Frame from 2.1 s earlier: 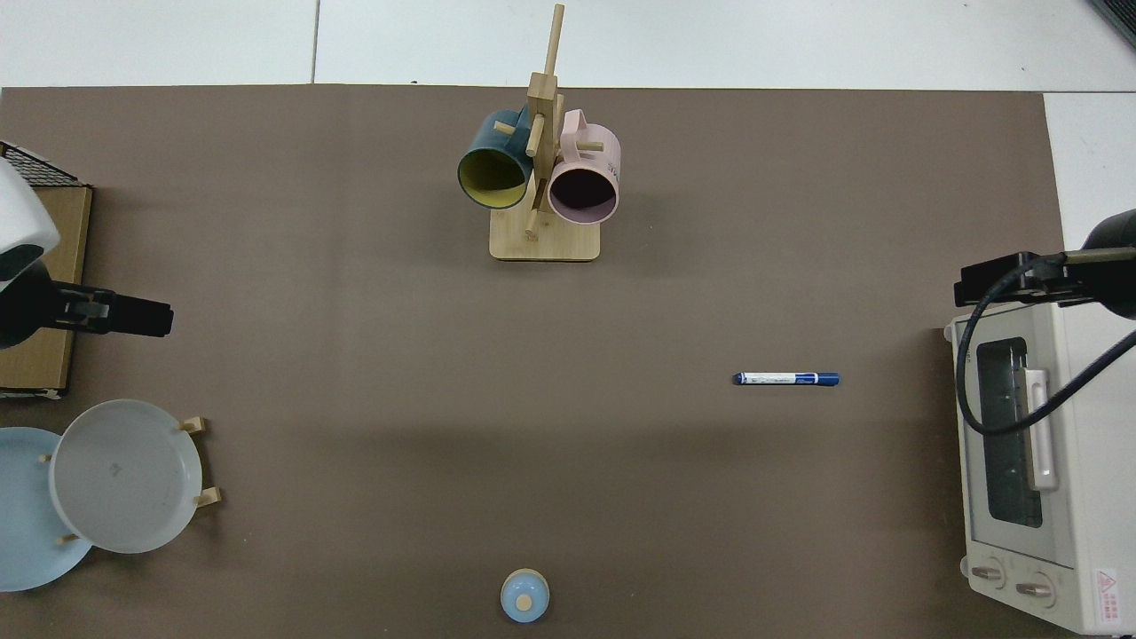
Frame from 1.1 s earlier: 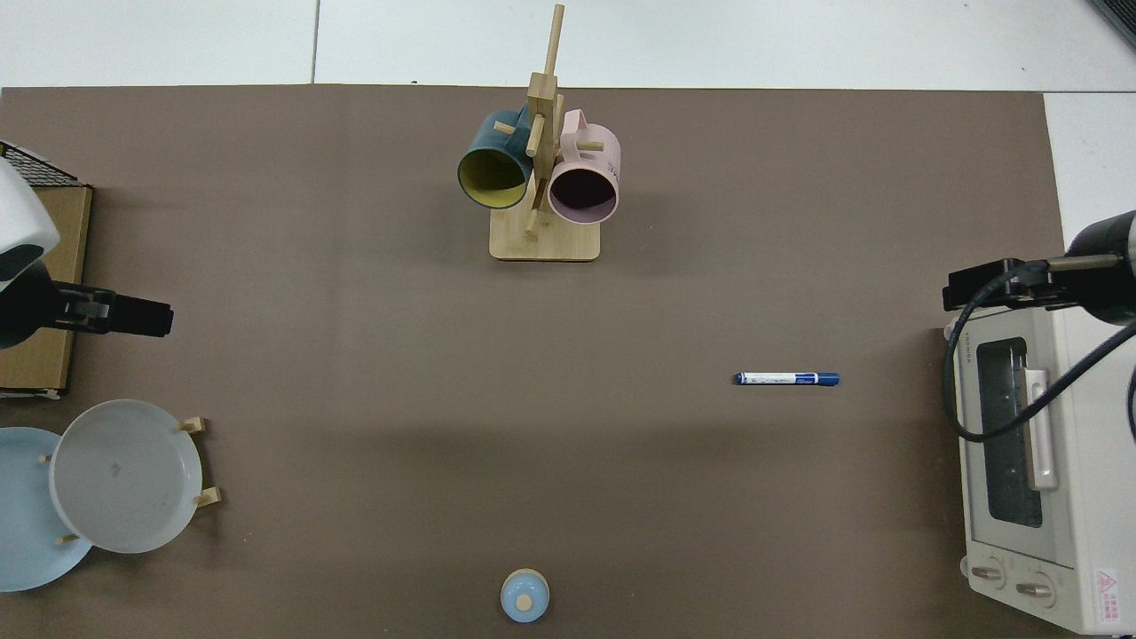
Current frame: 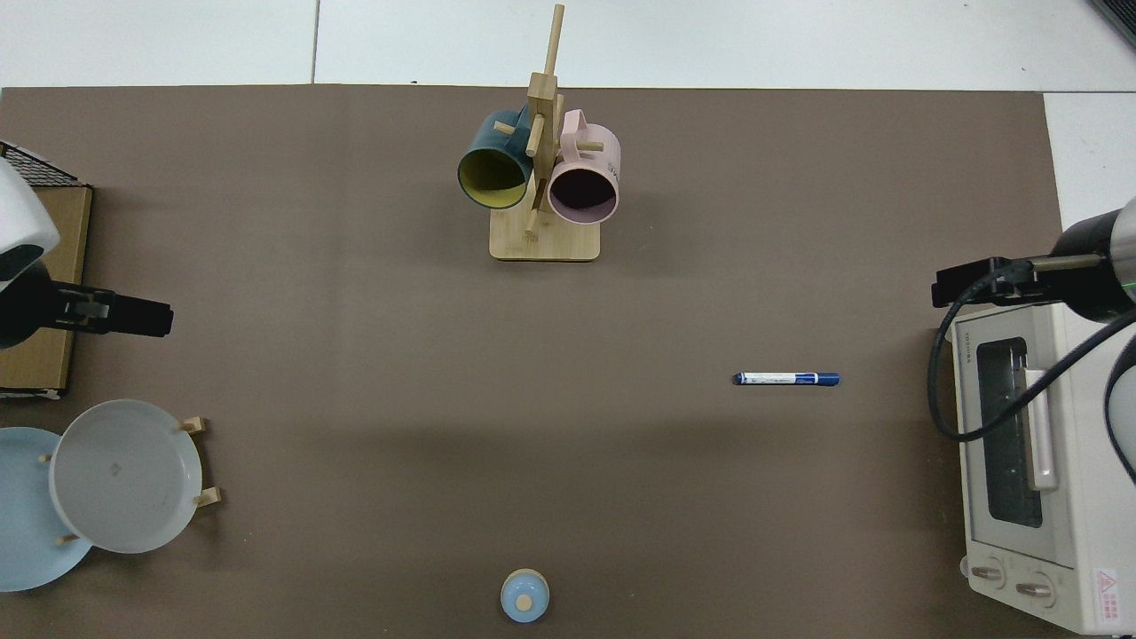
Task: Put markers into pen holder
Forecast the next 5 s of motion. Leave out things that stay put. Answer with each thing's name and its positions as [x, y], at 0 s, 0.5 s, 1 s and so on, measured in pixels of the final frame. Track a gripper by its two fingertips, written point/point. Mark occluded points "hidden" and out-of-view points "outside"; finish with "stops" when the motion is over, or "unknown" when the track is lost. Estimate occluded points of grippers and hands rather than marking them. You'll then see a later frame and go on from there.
robot's right gripper: [1035, 296]/[939, 297] [1013, 300]/[922, 310] [966, 316]/[881, 311] [914, 332]/[838, 310] [897, 339]/[827, 314] [883, 344]/[813, 326] [864, 338]/[806, 364] [834, 323]/[805, 377] [823, 327]/[813, 386] [835, 356]/[827, 409] [837, 374]/[835, 385]

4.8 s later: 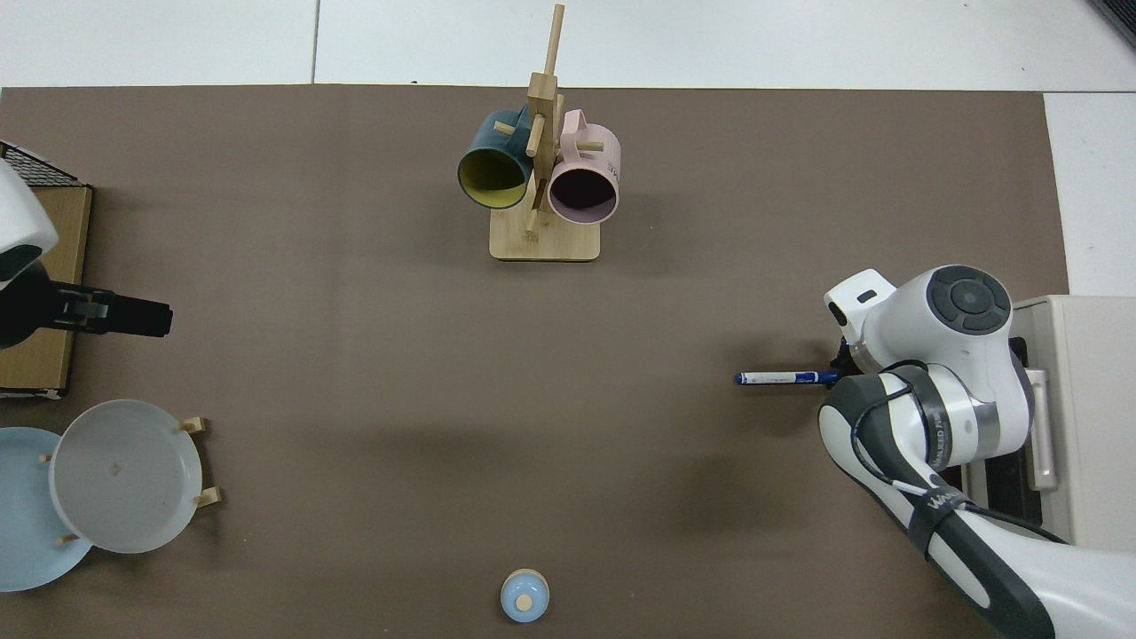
blue and white marker: [786, 378] [783, 366] [753, 346] [703, 327] [669, 328] [627, 339] [577, 355] [526, 378] [508, 390] stops
robot's left gripper: [163, 322]/[64, 310] [163, 322]/[64, 310] [163, 322]/[64, 310] [172, 323]/[73, 309] [237, 329]/[141, 304] [302, 371]/[254, 289] [394, 405]/[383, 313] [452, 399]/[447, 313] [470, 408]/[470, 326] [479, 401]/[480, 345] [477, 389]/[478, 369]
robot's right gripper: [838, 367]/[834, 391] [836, 375]/[834, 387] [805, 353]/[803, 365] [755, 337]/[751, 350] [716, 343]/[712, 357] [682, 356]/[677, 369] [629, 379]/[622, 393] [592, 397]/[586, 411] [571, 407]/[566, 422] stops

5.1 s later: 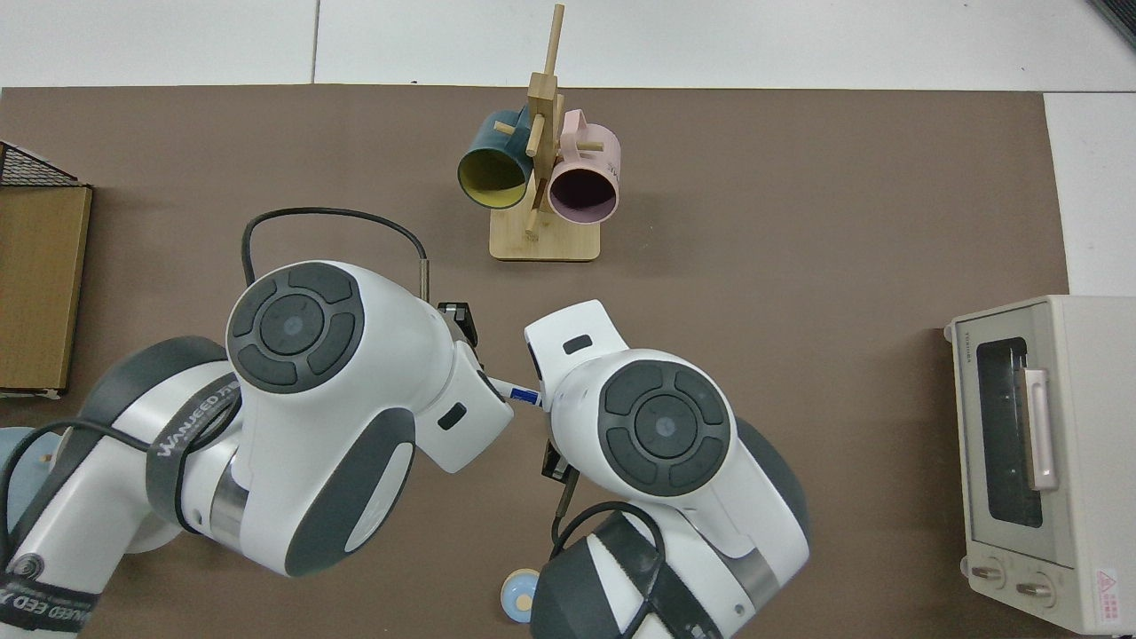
blue and white marker: [504, 389] [499, 375] [452, 353] [383, 338] [273, 323] [100, 305] [0, 288] hidden hidden hidden hidden
robot's left gripper: [476, 389]/[477, 370] [464, 382]/[464, 366] [428, 366]/[427, 351] [347, 354]/[344, 339] [232, 336]/[231, 320] [35, 307]/[40, 290] outside outside outside outside outside
robot's right gripper: [570, 403]/[564, 419] [613, 358]/[578, 426] [733, 316]/[678, 363] [872, 292]/[799, 317] [931, 305]/[844, 312] [1004, 305]/[905, 308] [1019, 304]/[920, 304] stops

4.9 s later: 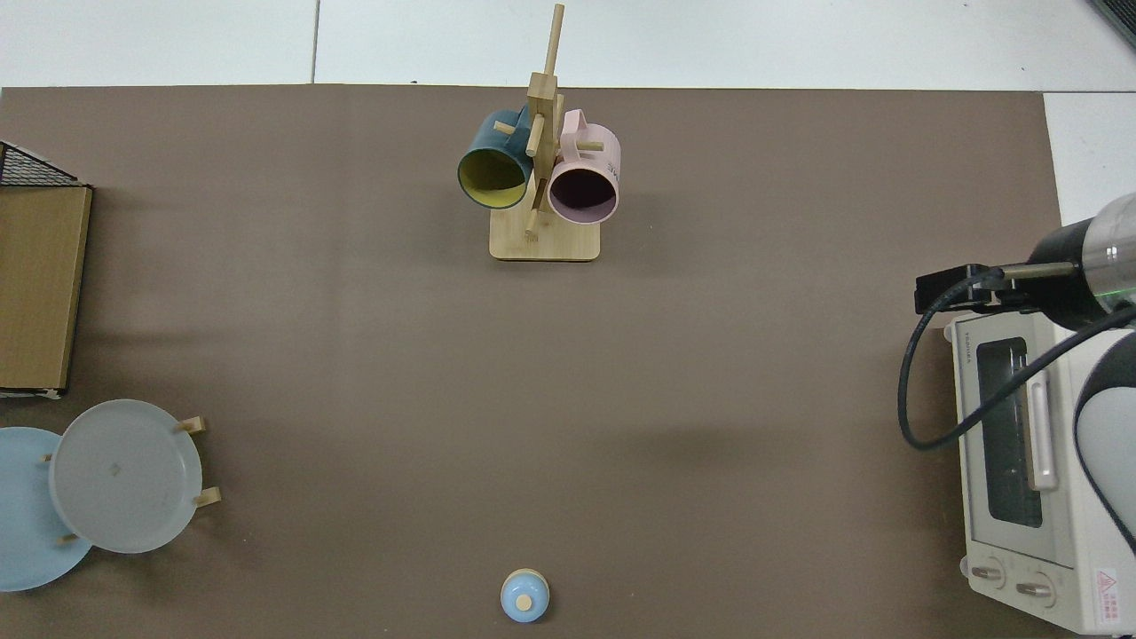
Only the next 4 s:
robot's left gripper: outside outside outside [86, 284]/outside [154, 288]/[59, 272] [177, 305]/[80, 299] [183, 315]/[82, 312] stops
robot's right gripper: [1021, 304]/[922, 304] [1021, 304]/[922, 304] [1021, 304]/[922, 304] [1023, 304]/[924, 304] [1059, 309]/[961, 309] stops

